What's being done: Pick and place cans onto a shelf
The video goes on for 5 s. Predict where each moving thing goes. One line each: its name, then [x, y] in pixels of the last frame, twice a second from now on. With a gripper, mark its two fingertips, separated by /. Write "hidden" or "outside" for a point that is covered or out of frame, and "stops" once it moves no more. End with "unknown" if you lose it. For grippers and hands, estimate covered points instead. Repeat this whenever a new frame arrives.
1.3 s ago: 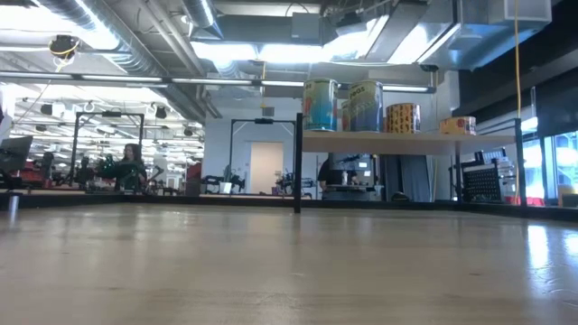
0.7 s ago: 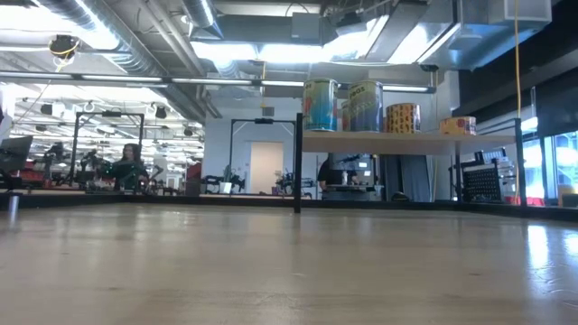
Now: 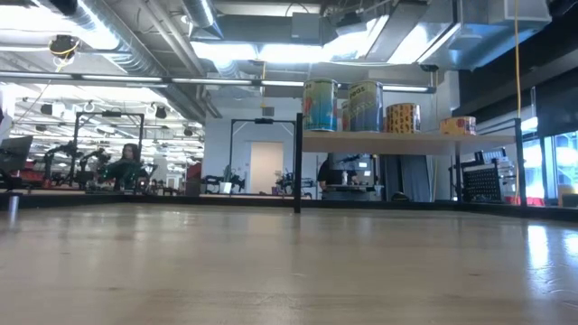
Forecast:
robot's left gripper: outside outside [121, 10]/[121, 10] [121, 46]/[121, 46] [119, 59]/[119, 59] stops
robot's right gripper: outside outside [470, 24]/[470, 24] [465, 67]/[465, 67] [466, 79]/[466, 79] stops

